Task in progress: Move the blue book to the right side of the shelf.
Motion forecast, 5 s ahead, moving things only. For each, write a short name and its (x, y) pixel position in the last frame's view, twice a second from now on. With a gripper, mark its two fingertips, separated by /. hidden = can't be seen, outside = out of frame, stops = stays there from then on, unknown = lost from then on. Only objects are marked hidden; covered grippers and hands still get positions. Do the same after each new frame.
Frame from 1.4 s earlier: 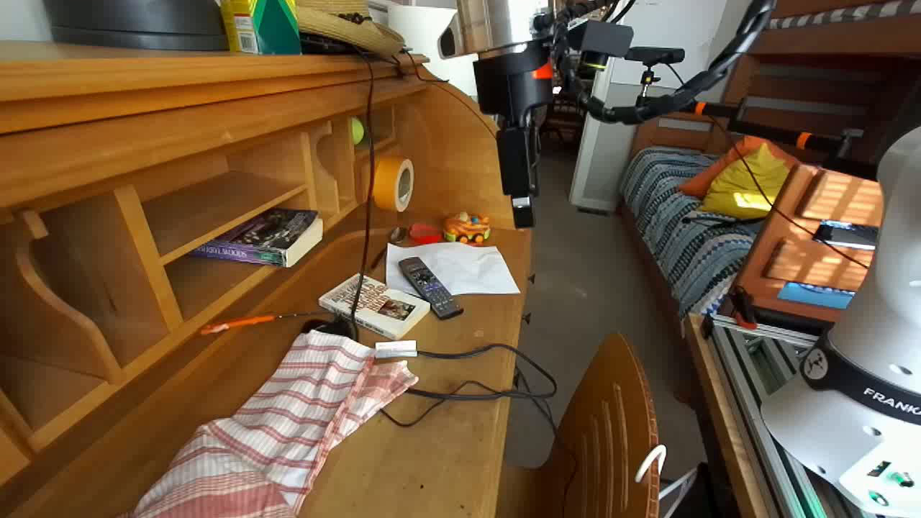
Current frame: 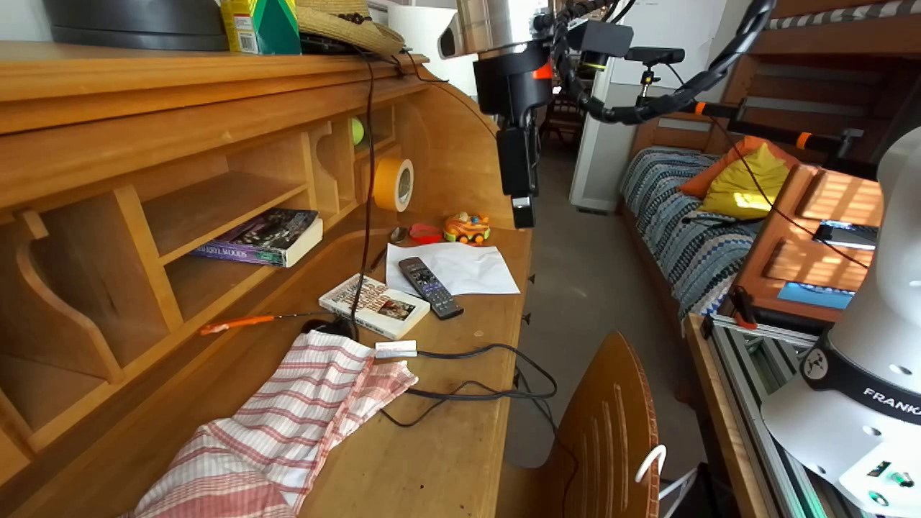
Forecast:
gripper: (530, 197)/(526, 225) (530, 199)/(525, 227) (479, 245)/(473, 285) (414, 265)/(401, 317) (387, 240)/(360, 288) (370, 228)/(338, 271) (399, 255)/(372, 295) (383, 249)/(355, 290) (319, 238)/(286, 290) (299, 230)/(272, 285) (279, 235)/(256, 293)

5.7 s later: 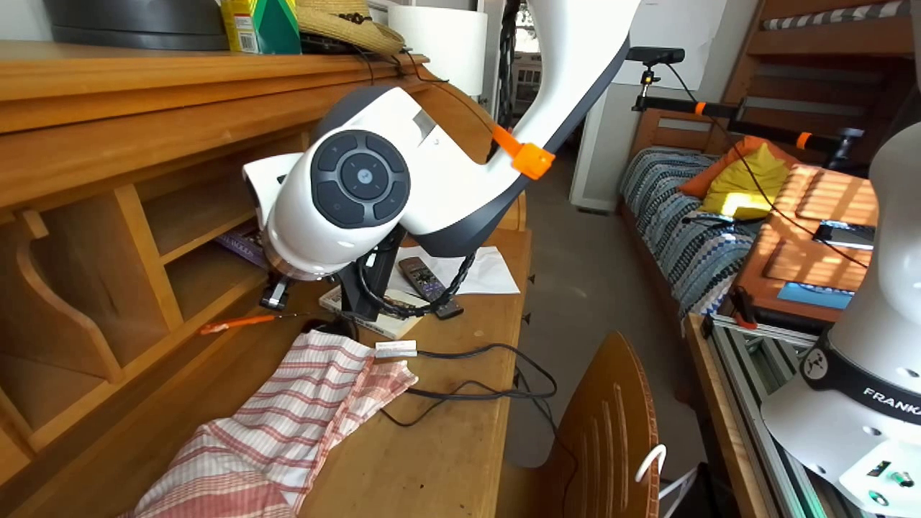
blue-purple paperback book: (268, 235) (278, 234) (268, 246) (255, 266) (285, 280) (367, 279) (373, 274) (366, 270) (363, 277) (368, 295) (382, 258)
gripper: (285, 258)/(275, 281) (306, 257)/(300, 269) (312, 271)/(310, 284) (314, 287)/(317, 301) (342, 303)/(344, 317) (409, 302)/(406, 315) (402, 310)/(397, 323) (391, 301)/(387, 314) (412, 306)/(408, 320) (413, 334)/(411, 348) (420, 282)/(416, 293)

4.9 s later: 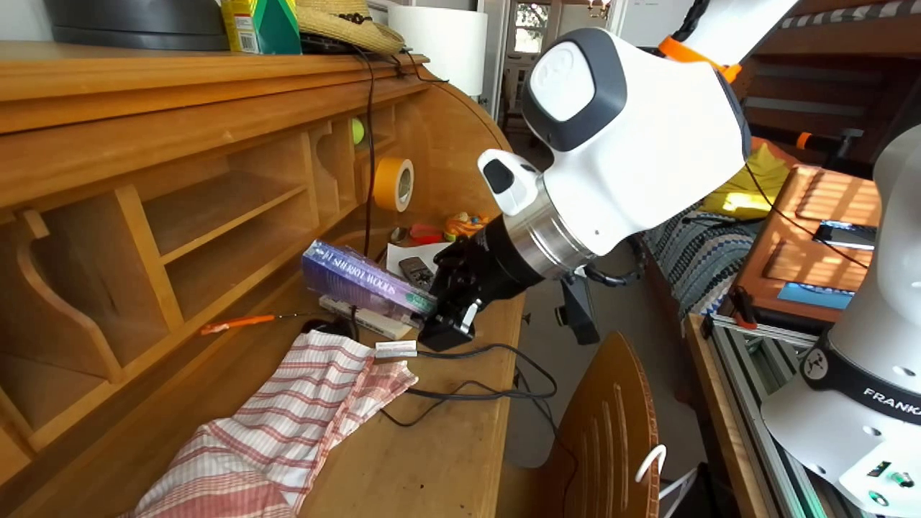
blue-purple paperback book: (368, 283) (417, 193) (449, 178) (491, 208) (490, 210) (469, 191) (453, 181) (448, 178) stops
gripper: (413, 311)/(410, 324) (449, 220)/(444, 227) (485, 198)/(484, 204) (526, 221)/(527, 227) (524, 224)/(525, 229) (505, 206)/(506, 210) (490, 199)/(494, 203) (484, 198)/(488, 202) stops

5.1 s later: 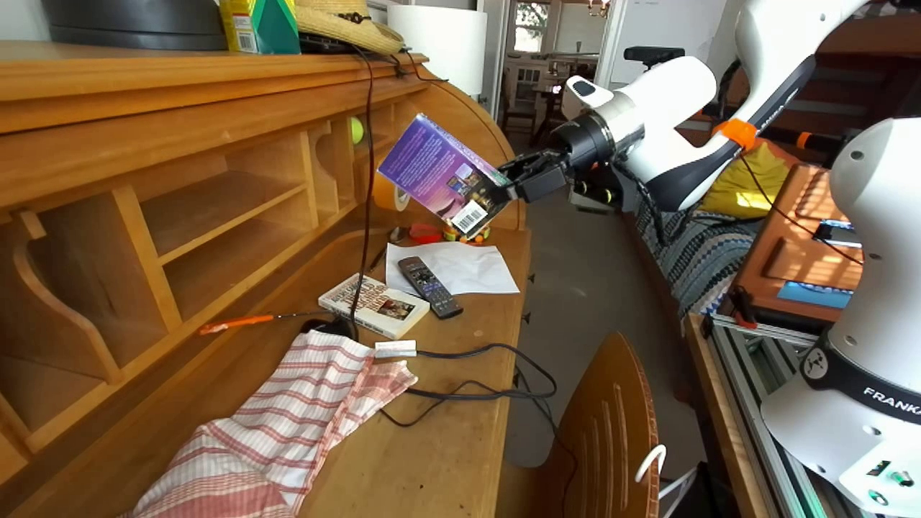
blue-purple paperback book: (445, 176) (446, 176) (423, 154) (399, 177) (401, 184) (394, 182) (378, 183) (364, 191) (363, 177) (370, 172) (368, 182)
gripper: (482, 198)/(485, 201) (482, 201)/(487, 204) (455, 182)/(459, 183) (431, 201)/(434, 201) (433, 207)/(435, 206) (428, 200)/(430, 201) (405, 204)/(405, 204) (383, 217)/(384, 218) (389, 200)/(390, 200) (403, 194)/(406, 193) (398, 203)/(400, 202)

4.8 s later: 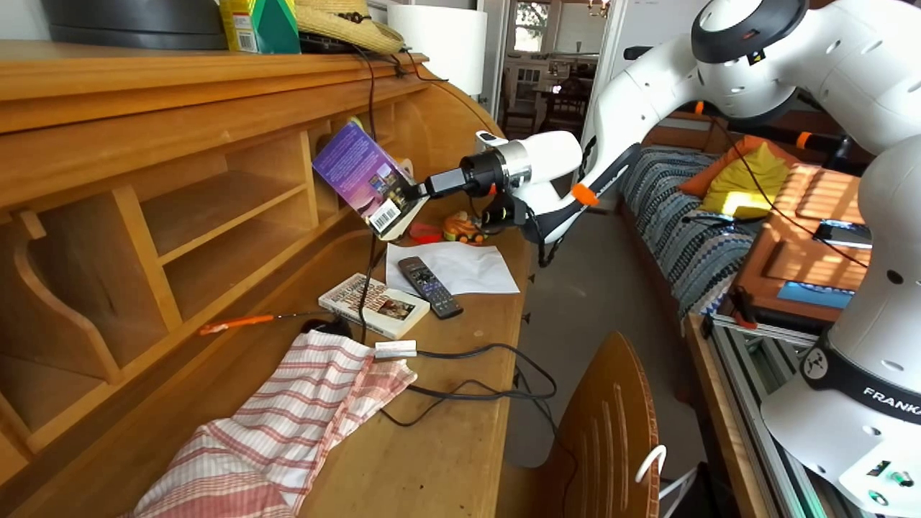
blue-purple paperback book: (368, 178) (368, 187) (364, 233) (365, 221) (364, 213) (362, 205) (355, 191) (354, 191) (349, 196) (347, 189) (346, 178)
gripper: (398, 201)/(400, 199) (396, 209)/(398, 207) (383, 260)/(384, 259) (388, 250)/(389, 249) (401, 221)/(402, 220) (391, 227)/(392, 225) (377, 206)/(376, 203) (375, 207)/(374, 204) (367, 216)/(365, 212) (366, 183)/(364, 179) (360, 182)/(358, 179)

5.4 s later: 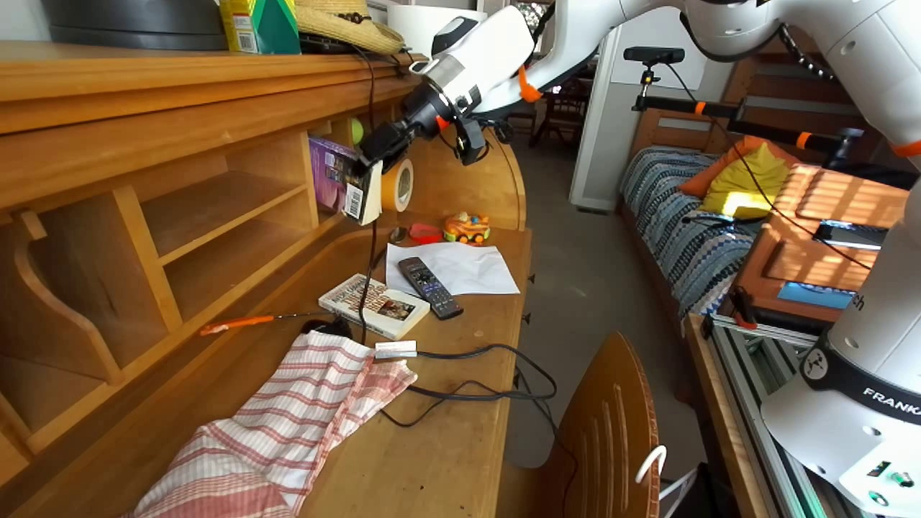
black power cord: (374, 252) (374, 252) (374, 252) (375, 252) (376, 252) (377, 252) (380, 251) (385, 250) (425, 249) (454, 246) (479, 242)
gripper: (355, 180)/(352, 179) (352, 175)/(350, 173) (340, 162)/(338, 161) (335, 175)/(333, 174) (332, 187)/(330, 188) (324, 177)/(321, 179) (329, 160)/(319, 163) (333, 151)/(322, 153) (373, 158)/(366, 154) (425, 146)/(422, 134) (454, 119)/(451, 101)

